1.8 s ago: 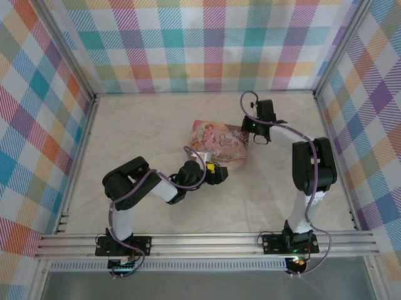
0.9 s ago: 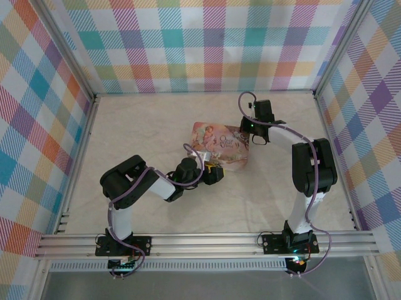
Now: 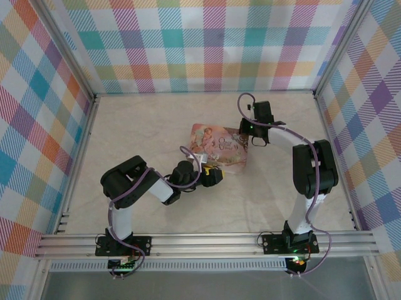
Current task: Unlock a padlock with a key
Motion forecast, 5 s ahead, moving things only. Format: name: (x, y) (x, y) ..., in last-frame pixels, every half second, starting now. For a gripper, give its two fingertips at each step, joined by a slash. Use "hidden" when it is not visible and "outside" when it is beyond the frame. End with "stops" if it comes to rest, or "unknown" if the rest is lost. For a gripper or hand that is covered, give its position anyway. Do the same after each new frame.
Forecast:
robot's left gripper: (217, 169)/(225, 172) (214, 167)/(224, 170) (213, 166)/(224, 169) (210, 165)/(222, 168) (217, 165)/(226, 169) (214, 168)/(222, 171) (217, 169)/(223, 172) (217, 170)/(224, 172) (214, 172)/(220, 174) (219, 168)/(226, 170) (222, 168)/(228, 170)
robot's right gripper: (243, 124)/(243, 124) (243, 125)/(243, 125) (246, 126)/(246, 126) (259, 127)/(259, 127) (254, 129)/(255, 129) stops

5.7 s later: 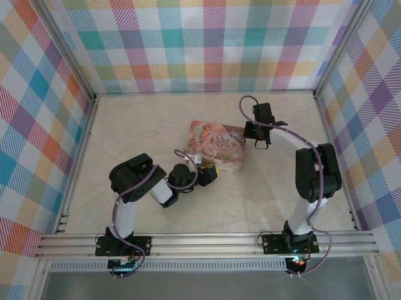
pink illustrated lockable diary box: (217, 146) (216, 145) (216, 144) (216, 144) (214, 143) (212, 142) (212, 142) (213, 142) (214, 141) stops
small metal padlock: (211, 164) (210, 163) (209, 162) (209, 161) (207, 159) (205, 157) (205, 157) (205, 157) (207, 157) (207, 156) (211, 155)
robot's left gripper: (215, 168)/(219, 169) (215, 166)/(217, 166) (213, 165)/(219, 166) (216, 163)/(222, 165) (214, 162)/(218, 163) (210, 162)/(212, 162) (211, 162)/(212, 162) (210, 163)/(211, 163) (211, 164)/(212, 164) (213, 163)/(214, 163) (215, 159)/(216, 158)
robot's right gripper: (251, 129)/(251, 129) (250, 130)/(251, 130) (250, 130)/(251, 130) (250, 130)/(251, 130) (250, 131)/(250, 131) (248, 136)/(249, 136) (249, 137)/(249, 137) (252, 133)/(253, 133) (246, 132)/(246, 132) (246, 131)/(247, 132) (255, 140)/(255, 140)

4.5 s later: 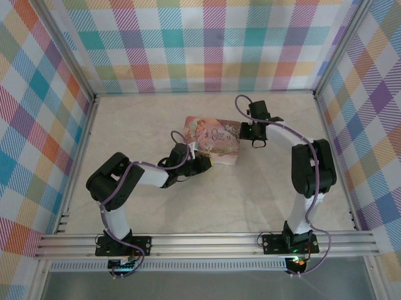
pink illustrated lockable diary box: (212, 140) (213, 138) (215, 137) (216, 135) (216, 133) (217, 133) (217, 133) (218, 132) (219, 131) stops
small metal padlock: (207, 156) (211, 155) (216, 154) (218, 153) (219, 152) (220, 151) (220, 151) (221, 150) stops
small silver key: hidden hidden hidden (241, 153) (239, 160) (236, 159) (232, 158) (230, 163) (227, 158) (225, 157) (224, 155)
robot's left gripper: (213, 163)/(214, 163) (215, 159)/(216, 158) (218, 154)/(219, 153) (219, 153)/(220, 152) (220, 151)/(221, 150) (221, 150)/(221, 149) (221, 151)/(222, 150) (222, 150)/(223, 149) (223, 150)/(224, 149) stops
robot's right gripper: (247, 132)/(247, 132) (255, 140)/(255, 141) (250, 141)/(250, 141) (246, 151)/(246, 151) (242, 160)/(242, 160) (238, 155)/(238, 155) (234, 154)/(234, 154) (231, 161)/(231, 161) (231, 158)/(231, 158) (228, 158)/(228, 158) (228, 156)/(228, 156)

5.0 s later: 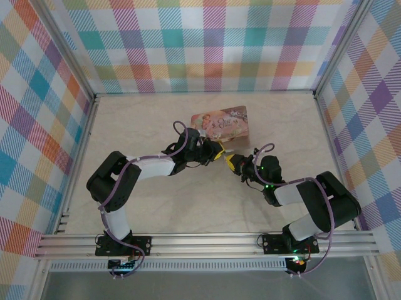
pink illustrated lockable diary box: (221, 130) (221, 129) (221, 129) (220, 129) (219, 128) (219, 128) (220, 128) (219, 128) (219, 132) (220, 137) (221, 140)
small metal padlock: (224, 150) (224, 149) (224, 149) (223, 149) (223, 149) (223, 149) (223, 149) (222, 149) (221, 152) (221, 156) (221, 158)
small silver key: (224, 155) (224, 154) (224, 153) (224, 152) (223, 152) (223, 152) (223, 151) (222, 151) (222, 155) (222, 160) (222, 163)
robot's right gripper: (228, 156)/(228, 156) (228, 155)/(228, 156) (228, 154)/(228, 154) (226, 152)/(226, 152) (226, 152)/(226, 153) (228, 153)/(228, 153) (227, 151)/(227, 151) (225, 149)/(225, 149) (228, 150)/(228, 154) (235, 158)/(238, 162) (231, 165)/(238, 166)

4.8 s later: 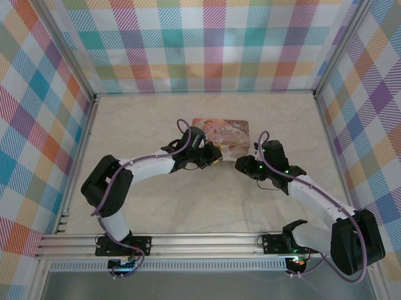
robot's left gripper: (222, 156)/(224, 156) (223, 157)/(224, 156) (223, 156)/(225, 155) (223, 156)/(225, 156) (222, 157)/(224, 156) (217, 165)/(220, 163) (211, 168)/(217, 165) (201, 162)/(208, 159) (193, 160)/(197, 158) (186, 156)/(189, 154) (185, 155)/(189, 153)
robot's right gripper: (236, 163)/(240, 165) (224, 164)/(232, 163) (220, 163)/(227, 160) (220, 161)/(226, 158) (222, 160)/(222, 159) (219, 167)/(219, 167) (219, 171)/(220, 171) (219, 172)/(220, 172) (217, 172)/(217, 172) stops

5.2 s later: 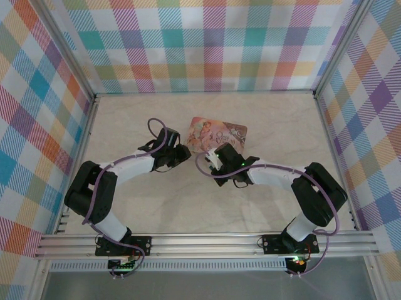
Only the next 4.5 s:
robot's left gripper: (185, 155)/(189, 153) (186, 164)/(191, 161) (185, 169)/(190, 166) (186, 171)/(191, 168) (186, 171)/(191, 168) (186, 171)/(191, 168) (186, 171)/(191, 168) (186, 171)/(192, 168) (186, 171)/(192, 168) (179, 168)/(188, 164)
robot's right gripper: (215, 171)/(215, 170) (216, 170)/(216, 170) (216, 169)/(217, 169) (216, 167)/(216, 167) (216, 166)/(216, 166) (215, 167)/(216, 167) (215, 167)/(216, 166) (215, 165)/(215, 165) (210, 166)/(211, 165) (214, 160)/(214, 160)

